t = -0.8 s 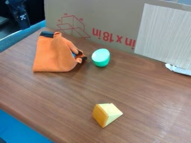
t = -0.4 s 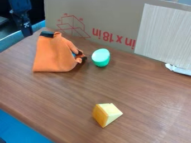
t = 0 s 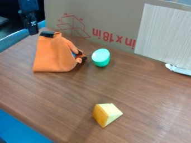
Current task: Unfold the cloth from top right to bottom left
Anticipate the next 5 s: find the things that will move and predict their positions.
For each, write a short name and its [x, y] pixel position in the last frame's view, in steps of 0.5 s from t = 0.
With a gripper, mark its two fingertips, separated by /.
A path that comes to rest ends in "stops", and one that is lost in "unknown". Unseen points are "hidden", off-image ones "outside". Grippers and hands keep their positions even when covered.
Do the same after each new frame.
orange cloth with black tape: [57, 54] [57, 54] [57, 55] [57, 55] [57, 55] [57, 55] [58, 56] [61, 56] stops
blue cylindrical block: [70, 56] [71, 56] [71, 56] [71, 56] [71, 56] [71, 56] [71, 56] [74, 57] [75, 58] stops
black robot gripper: [34, 34]/[34, 29] [39, 37]/[40, 32] [44, 40]/[45, 35] [46, 34]/[48, 26] [46, 36]/[49, 29] [48, 40]/[51, 33] [51, 45]/[55, 40] [55, 44]/[57, 41] [55, 42]/[57, 39] stops

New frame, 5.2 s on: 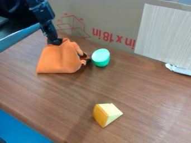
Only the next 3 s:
orange cloth with black tape: [62, 57] [62, 58] [63, 61] [64, 67] [64, 74] [62, 81] [61, 82]
blue cylindrical block: [75, 58] [76, 59] [75, 62] [75, 64] [75, 66] [75, 69] [75, 69]
black robot gripper: [54, 41]/[56, 39] [51, 41]/[53, 38] [48, 45]/[50, 42] [44, 62]/[47, 58] [40, 92]/[42, 84] [33, 113]/[39, 101] [24, 118]/[39, 101]

